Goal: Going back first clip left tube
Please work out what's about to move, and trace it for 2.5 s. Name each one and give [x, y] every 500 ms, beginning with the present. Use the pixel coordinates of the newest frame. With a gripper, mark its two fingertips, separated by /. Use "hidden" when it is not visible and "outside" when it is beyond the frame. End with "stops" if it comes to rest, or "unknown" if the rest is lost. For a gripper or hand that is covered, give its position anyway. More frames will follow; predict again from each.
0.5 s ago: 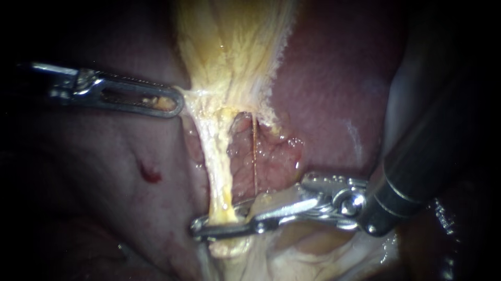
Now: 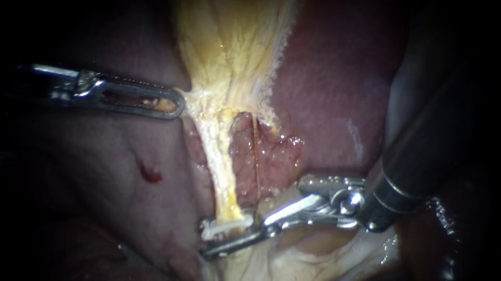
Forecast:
white surgical clip: [226, 226] [225, 205] [225, 202] [224, 201] [226, 201] [229, 203]
pale yellow duct: [223, 176] [224, 167] [225, 165] [224, 165] [226, 166] [234, 169]
left gripper: [184, 104]/[182, 101] [183, 104]/[181, 101] [184, 106]/[182, 103] [184, 106]/[182, 103] [189, 111]/[187, 108] [211, 127]/[208, 123]
right gripper: [202, 222]/[203, 253] [200, 197]/[202, 237] [220, 177]/[224, 219] [257, 159]/[262, 203] [291, 138]/[297, 186] [292, 140]/[297, 188]

